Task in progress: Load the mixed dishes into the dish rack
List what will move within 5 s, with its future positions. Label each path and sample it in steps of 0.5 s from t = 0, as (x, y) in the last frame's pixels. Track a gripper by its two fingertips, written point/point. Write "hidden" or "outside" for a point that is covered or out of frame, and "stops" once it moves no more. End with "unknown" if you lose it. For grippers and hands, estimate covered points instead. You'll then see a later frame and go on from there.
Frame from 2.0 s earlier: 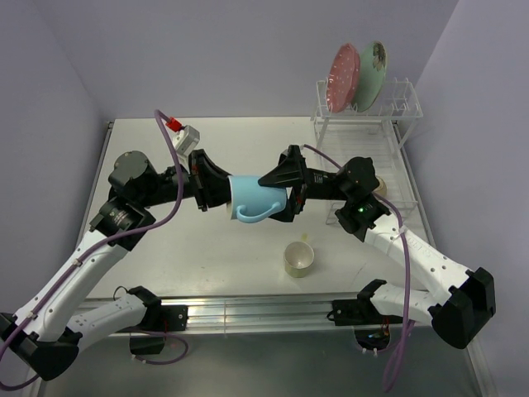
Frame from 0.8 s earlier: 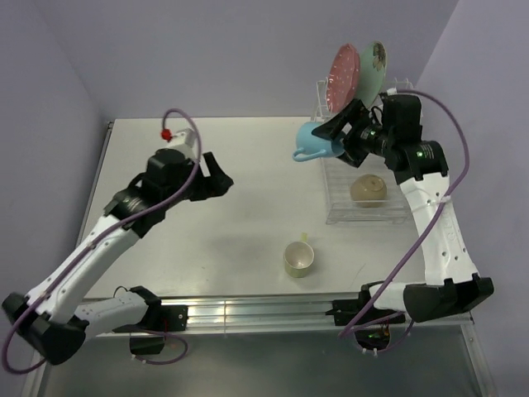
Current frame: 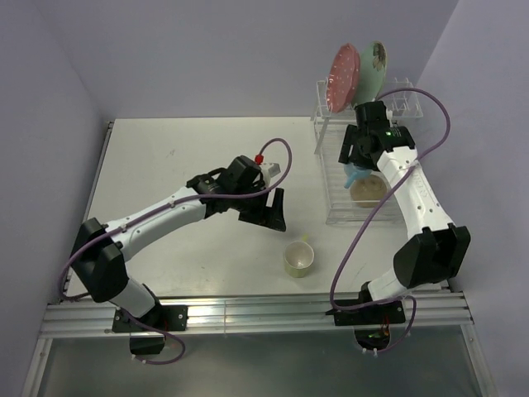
light blue mug: (357, 170) (351, 173) (344, 181) (341, 183) (341, 183) (341, 181) (340, 176) stops
yellow mug: (299, 258) (299, 258) (299, 258) (299, 258) (299, 258) (297, 253) (290, 224) (281, 179) (272, 173) (270, 169) (273, 164)
robot's left gripper: (264, 223)/(285, 228) (276, 228)/(296, 234) (280, 238)/(300, 244) (280, 245)/(297, 251) (285, 249)/(291, 251) (285, 250)/(287, 251) (271, 208)/(273, 208) (264, 176)/(263, 176) (258, 171)/(257, 171) (257, 164)/(256, 164) (259, 160)/(258, 160)
robot's right gripper: (348, 162)/(374, 168) (341, 167)/(366, 171) (333, 176)/(357, 178) (332, 178)/(355, 180) (332, 178)/(356, 180) (332, 171)/(360, 174) (331, 152)/(361, 160) (291, 167)/(300, 185) (307, 152)/(297, 170) (297, 147)/(286, 164) (277, 149)/(272, 165)

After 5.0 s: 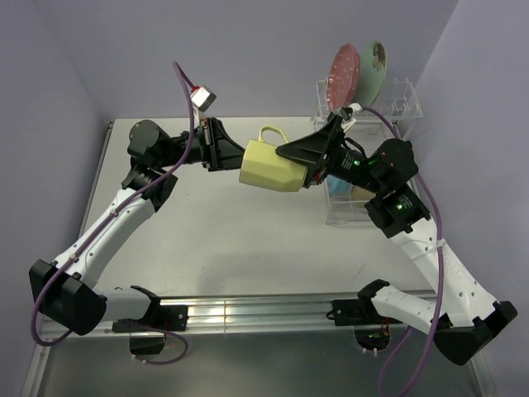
yellow mug: (273, 165) (270, 160) (272, 157) (304, 162) (364, 177) (383, 177) (377, 162) (369, 159) stops
robot's left gripper: (259, 160)/(258, 160) (257, 156)/(257, 156) (256, 155)/(253, 151) (204, 176)/(228, 165) (197, 200)/(223, 197) (203, 202)/(228, 203) (206, 203)/(231, 204) (207, 206)/(231, 206) stops
robot's right gripper: (276, 149)/(272, 165) (273, 153)/(270, 167) (268, 150)/(266, 166) (318, 144)/(329, 163) (369, 159)/(395, 177) (377, 167)/(401, 185) (374, 152)/(391, 172) (369, 147)/(379, 171) (365, 149)/(373, 172) stops

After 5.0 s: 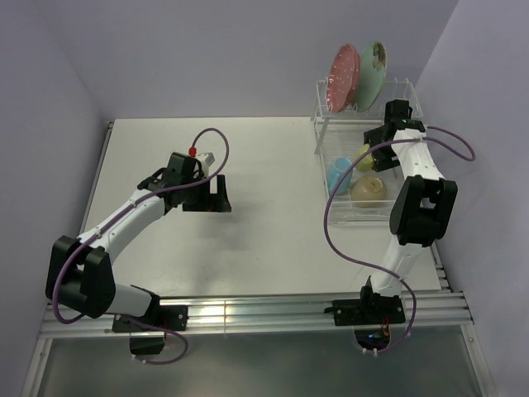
robot's left gripper: (206, 209)/(230, 209) (206, 208)/(230, 209) (206, 208)/(230, 209) (206, 208)/(230, 209) (206, 209)/(231, 208) (206, 207)/(230, 207) (205, 208)/(229, 207) (208, 218)/(230, 215) (208, 233)/(216, 228) (217, 230)/(203, 232) (208, 218)/(193, 230)
robot's right gripper: (367, 146)/(375, 168) (365, 150)/(373, 171) (365, 147)/(375, 171) (368, 142)/(378, 166) (373, 146)/(382, 170) (376, 152)/(386, 177) (376, 163)/(387, 189) (366, 175)/(378, 200) (335, 198)/(348, 210) (318, 225)/(320, 224) (325, 222)/(324, 216)

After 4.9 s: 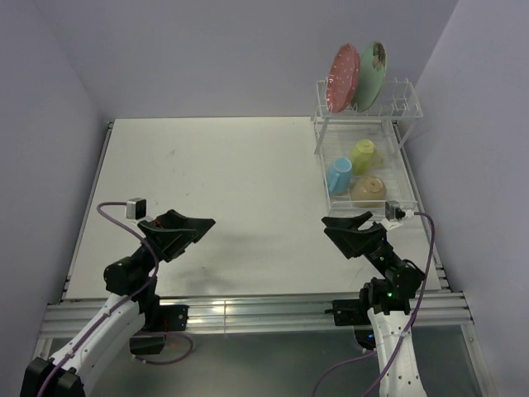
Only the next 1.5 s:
robot's left gripper: (213, 220)/(197, 229) (194, 212)/(192, 225) (198, 214)/(200, 222) unknown
robot's right gripper: (326, 226)/(324, 217) (322, 219)/(331, 223) (322, 223)/(334, 229) unknown

